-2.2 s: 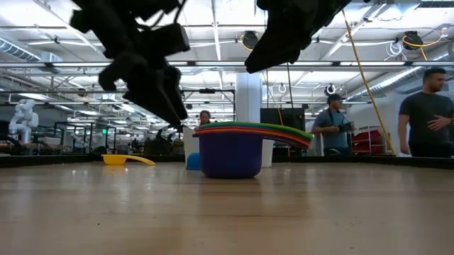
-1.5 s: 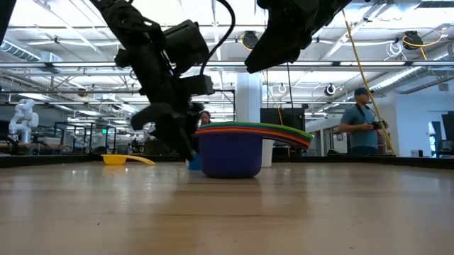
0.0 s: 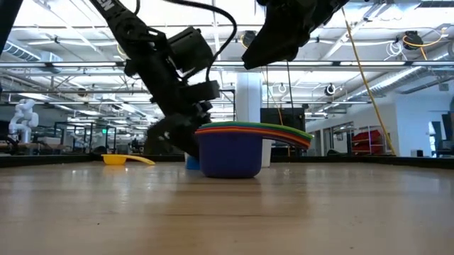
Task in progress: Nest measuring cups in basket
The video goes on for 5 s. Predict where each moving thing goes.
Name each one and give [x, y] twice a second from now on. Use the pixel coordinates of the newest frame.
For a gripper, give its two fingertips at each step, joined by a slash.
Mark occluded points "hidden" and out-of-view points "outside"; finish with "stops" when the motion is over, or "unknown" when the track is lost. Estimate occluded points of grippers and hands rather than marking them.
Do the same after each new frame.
blue measuring cup: [206, 162] [189, 164] [178, 164] [179, 164] [177, 154] [176, 113] [188, 60] [201, 36] [204, 29] [208, 19] [210, 10]
robot's left gripper: [211, 155]/[203, 164] [191, 156]/[180, 163] [178, 127]/[164, 130] [179, 162]/[162, 172] [175, 163]/[165, 168] [172, 116]/[169, 108] [173, 82]/[170, 56] [189, 58]/[188, 25] [194, 49]/[192, 15] [202, 32]/outside [202, 25]/outside
robot's right gripper: [243, 61]/[245, 68] [243, 61]/[245, 68] [240, 58]/[243, 65] [241, 56]/[244, 64] [242, 56]/[244, 63] [237, 50]/[237, 55] [236, 44]/[234, 32] [241, 55]/[235, 36] [236, 49]/[233, 31] [233, 31]/[230, 10] [236, 39]/[229, 3]

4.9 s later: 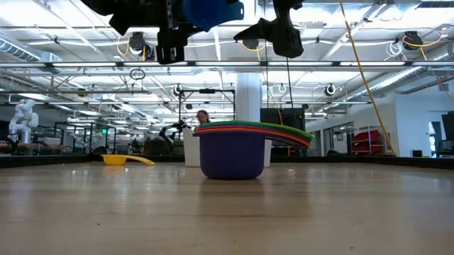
blue measuring cup: [210, 11] [210, 14] [209, 14] [209, 10] [208, 7] [208, 7] [197, 43] [179, 103] [154, 136] [124, 150] [94, 164]
robot's left gripper: [202, 25]/outside [202, 31]/outside [200, 27]/outside [200, 24]/outside [200, 23]/outside [202, 24]/outside [200, 26]/outside [199, 27]/outside [189, 30]/[183, 1] [142, 95]/[139, 82] [116, 110]/[109, 99]
robot's right gripper: [235, 38]/[229, 4] [239, 36]/outside [235, 38]/[229, 4] [232, 38]/[229, 6] [231, 29]/[229, 12] [231, 29]/[229, 17] [231, 30]/[230, 19] [230, 27]/[230, 24] [231, 26]/[231, 26] [232, 33]/[232, 33] [233, 37]/[233, 37]

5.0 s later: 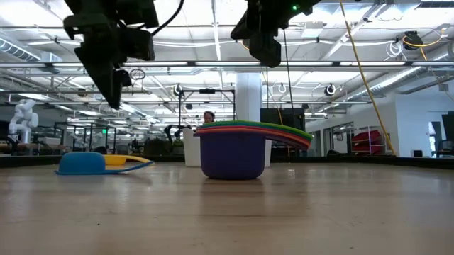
blue measuring cup: [94, 164] [94, 164] [95, 164] [80, 166] [65, 168] [68, 168] [89, 131] [118, 77] [132, 43] [124, 23] [127, 13]
robot's left gripper: [116, 110]/[109, 99] [93, 127]/[83, 116] [98, 152]/[82, 153] [98, 156]/[64, 156] [92, 139]/[42, 126] [79, 175]/[36, 188] [78, 153]/[46, 151] [120, 92]/[114, 64] [128, 69]/[120, 30] [124, 47]/[112, 2] [127, 34]/outside
robot's right gripper: [233, 37]/[233, 37] [231, 64]/[231, 64] [220, 66]/[220, 66] [219, 68]/[219, 68] [220, 70]/[220, 70] [217, 71]/[217, 71] [216, 67]/[216, 67] [203, 36]/[205, 31] [196, 4]/outside outside/[184, 2] outside/[184, 12]

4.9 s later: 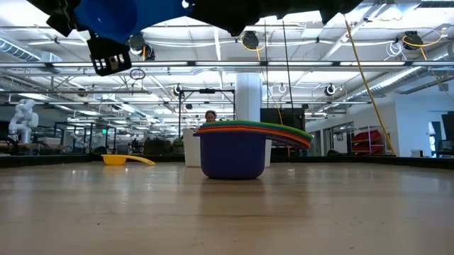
blue measuring cup: [124, 12] [139, 17] [142, 16] [142, 15] [142, 13] [182, 37] [222, 60] [251, 88] [250, 95] [245, 109] [248, 115]
robot's left gripper: [125, 37]/outside [136, 42]/outside [142, 44]/outside [144, 39]/outside [143, 38]/outside [146, 41]/outside [134, 53]/[121, 27] [138, 51]/[130, 33] stops
robot's right gripper: outside/[184, 12] outside/[184, 10] [188, 10]/[187, 10] [189, 15]/[188, 27] [189, 13]/[189, 13] [193, 7]/[193, 7] [244, 44]/[244, 44] [285, 63]/[285, 63] [284, 74]/[284, 74] [281, 89]/[282, 95] [287, 80]/[292, 110]

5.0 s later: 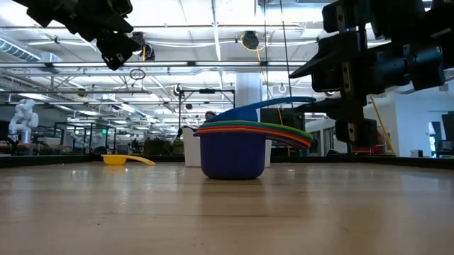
blue measuring cup: [248, 115] [248, 117] [247, 128] stops
yellow measuring cup: [123, 159] [123, 159] [123, 159] [123, 159] [123, 159] [123, 159] [123, 159] [121, 153] [135, 98] [158, 70] [189, 68]
robot's left gripper: [140, 48]/[131, 31] [140, 48]/[131, 31] [137, 51]/[130, 34] [142, 75]/[139, 62] [120, 138]/[120, 137] [127, 135]/[120, 140] [112, 155]/[104, 159] [110, 157]/[110, 157] [122, 100]/[122, 99] [146, 63]/[146, 62] [174, 75]/[174, 74]
robot's right gripper: [287, 80]/[292, 110] [292, 83]/[299, 117] [311, 90]/[319, 125] [295, 17]/[288, 53] [275, 25]/[268, 53] [274, 30]/[267, 57] [276, 27]/[268, 55] [276, 27]/[268, 54] [262, 77]/[261, 99] [250, 84]/[255, 94] [250, 26]/[253, 39]

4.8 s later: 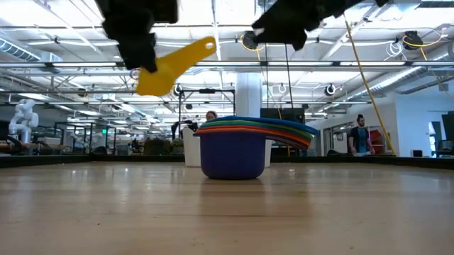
yellow measuring cup: [170, 69] [219, 65] [250, 77] [248, 92] [249, 113] [252, 124] [253, 125] [253, 125] [251, 125] [248, 126] [246, 126]
robot's left gripper: [156, 75]/[156, 74] [206, 72]/[206, 71] [236, 87]/[237, 86] [232, 112]/[233, 111] [234, 110]/[236, 108] [236, 91]/[238, 76] outside outside outside stops
robot's right gripper: [251, 29]/[253, 42] [257, 23]/[259, 36] [270, 15]/[272, 29] [273, 28]/[275, 41] [273, 28]/[275, 41] [273, 28]/[275, 41] [275, 3]/[272, 19] [281, 46]/[268, 66] [320, 144]/[319, 144] [303, 145]/[303, 145] [294, 100]/[294, 100]

